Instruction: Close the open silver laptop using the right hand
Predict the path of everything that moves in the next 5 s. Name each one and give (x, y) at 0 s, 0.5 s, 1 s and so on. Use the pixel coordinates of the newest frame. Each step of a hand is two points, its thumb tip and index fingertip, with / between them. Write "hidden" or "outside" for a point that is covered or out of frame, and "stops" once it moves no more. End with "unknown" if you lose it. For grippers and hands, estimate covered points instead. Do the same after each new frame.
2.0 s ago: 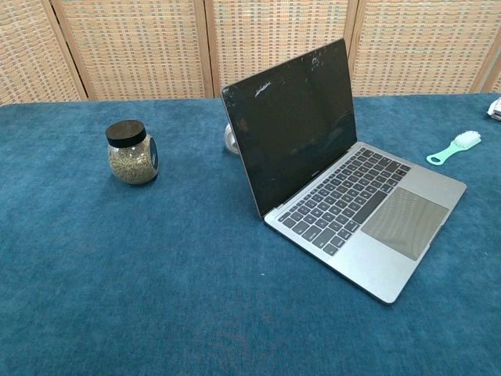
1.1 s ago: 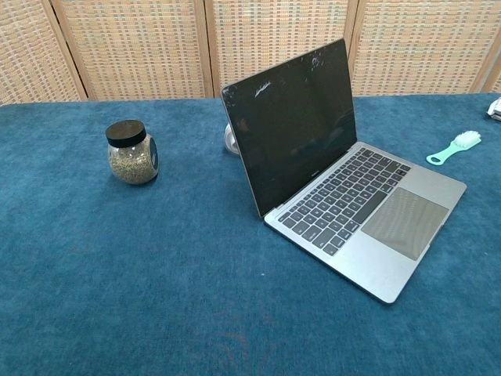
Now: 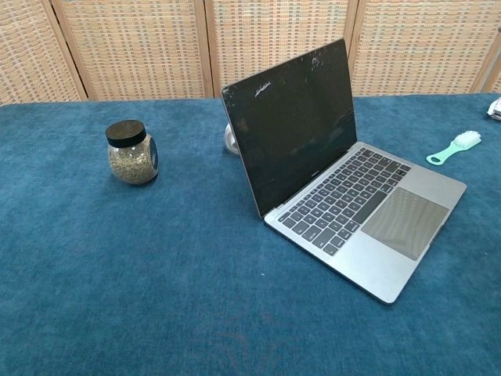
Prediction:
silver laptop: (338, 172) (338, 172) (338, 172) (338, 172) (338, 172) (338, 172) (338, 172) (339, 172) (340, 172) (343, 171) (349, 172)
five-fingered robot hand: outside (450, 102)/(392, 28) (387, 48)/(332, 17) (353, 33)/(302, 36) (319, 33)/(275, 43) (287, 32)/(250, 44) (280, 43)/(250, 58) (283, 49)/(263, 69) (288, 46)/(275, 69) (302, 35)/(293, 63) (334, 36)/(324, 63)

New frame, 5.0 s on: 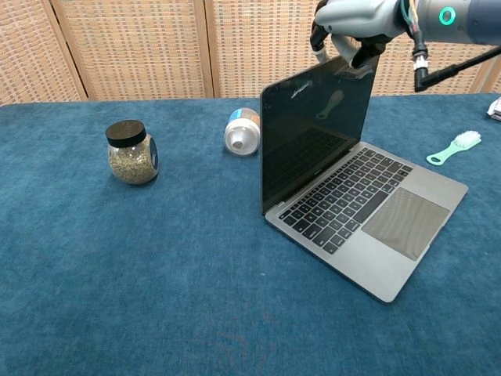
silver laptop: (349, 172) (355, 177) (361, 185) (366, 195) (369, 201) (370, 204) (372, 206) (372, 209) (370, 213) stops
five-fingered robot hand: (334, 36)/(324, 63) (365, 32)/(354, 63) (390, 41)/(377, 76) (396, 67)/(382, 101) (422, 74)/(406, 108) (440, 89)/(421, 124) (454, 112)/(434, 144) (459, 134)/(441, 165) (469, 164)/(451, 192) (462, 184)/(444, 211) (461, 179)/(444, 204)

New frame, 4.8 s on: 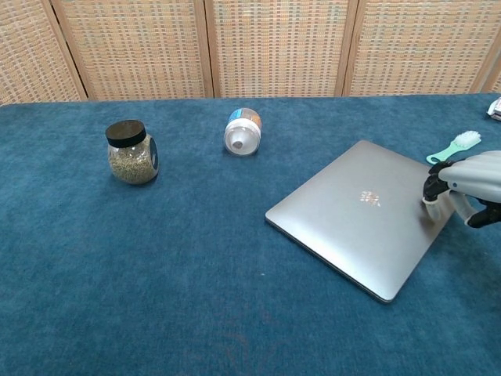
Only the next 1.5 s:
five-fingered robot hand: (453, 193)/(436, 219) (470, 163)/(453, 186) outside outside

